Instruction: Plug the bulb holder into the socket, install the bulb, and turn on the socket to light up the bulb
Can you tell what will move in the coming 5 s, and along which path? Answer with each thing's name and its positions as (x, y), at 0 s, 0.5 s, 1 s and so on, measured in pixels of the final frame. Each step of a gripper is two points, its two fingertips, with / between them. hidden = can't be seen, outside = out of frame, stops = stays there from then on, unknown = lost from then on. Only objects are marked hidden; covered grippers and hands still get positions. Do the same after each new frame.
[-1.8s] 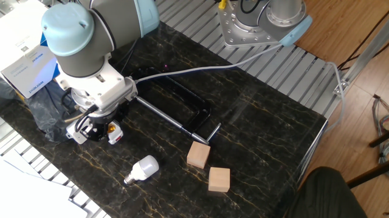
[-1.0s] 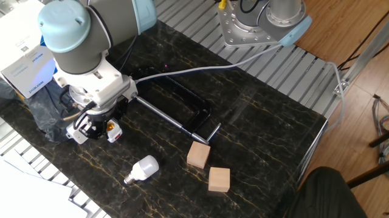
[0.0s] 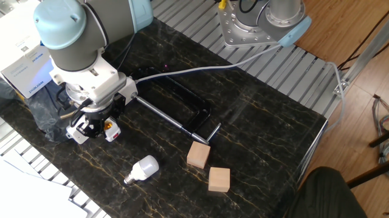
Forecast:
gripper: (109, 130)/(109, 130) (108, 130)/(108, 130) (107, 129)/(106, 129) (106, 127)/(106, 127) (105, 127)/(104, 127) (104, 125)/(103, 125) (104, 125)/(104, 125) (102, 124)/(102, 124) (102, 125)/(102, 125) (104, 122)/(98, 128) (112, 117)/(96, 133)

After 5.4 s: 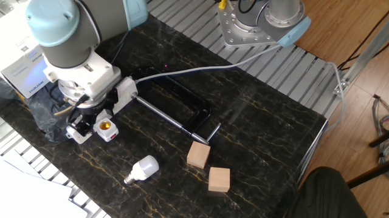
gripper: (111, 115)/(94, 133) (114, 108)/(94, 129) (123, 108)/(101, 126) (130, 111)/(115, 118) (145, 121)/(122, 124) (161, 144)/(128, 141) (155, 163)/(128, 153) (154, 169)/(130, 155) (161, 172)/(139, 155) stops

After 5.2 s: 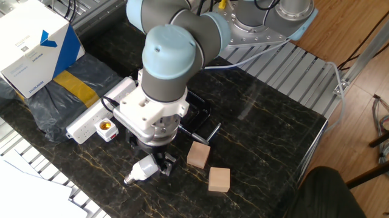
gripper: (161, 173)/(139, 155) (158, 175)/(137, 157) (156, 177)/(135, 159) (161, 169)/(141, 152) (162, 168)/(141, 151) (158, 171)/(138, 154) (156, 169)/(135, 152) (156, 167)/(137, 151) (156, 165)/(138, 150) (155, 164)/(139, 150) (156, 162)/(144, 151)

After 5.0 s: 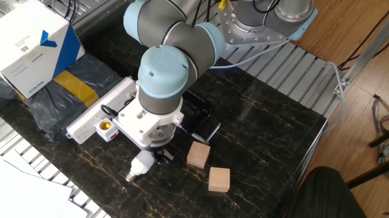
white light bulb: (141, 164) (141, 161) (134, 144) (124, 128) (112, 117) (101, 111) (96, 116) (95, 120) (97, 118) (95, 114) (93, 111)
gripper: (157, 162)/(144, 151) (156, 158)/(144, 148) (152, 140)/(137, 132) (137, 115)/(120, 111) (120, 97)/(102, 96) (107, 90)/(89, 92) (101, 97)/(84, 104) (93, 100)/(78, 111) (92, 96)/(77, 108) (92, 92)/(78, 105) (90, 90)/(76, 103)

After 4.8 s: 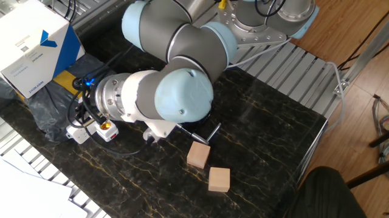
gripper: (90, 90)/(77, 103) (91, 90)/(77, 103) (90, 92)/(77, 105) (91, 94)/(77, 107) (93, 94)/(79, 106) (94, 94)/(81, 107) (93, 94)/(80, 106) (95, 94)/(81, 106) stops

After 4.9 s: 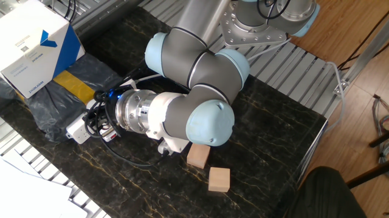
gripper: (97, 95)/(83, 107) (97, 95)/(83, 108) (97, 95)/(82, 108) (97, 95)/(82, 109) (98, 98)/(83, 112) (100, 101)/(85, 115) (103, 103)/(88, 117) (106, 105)/(90, 119) stops

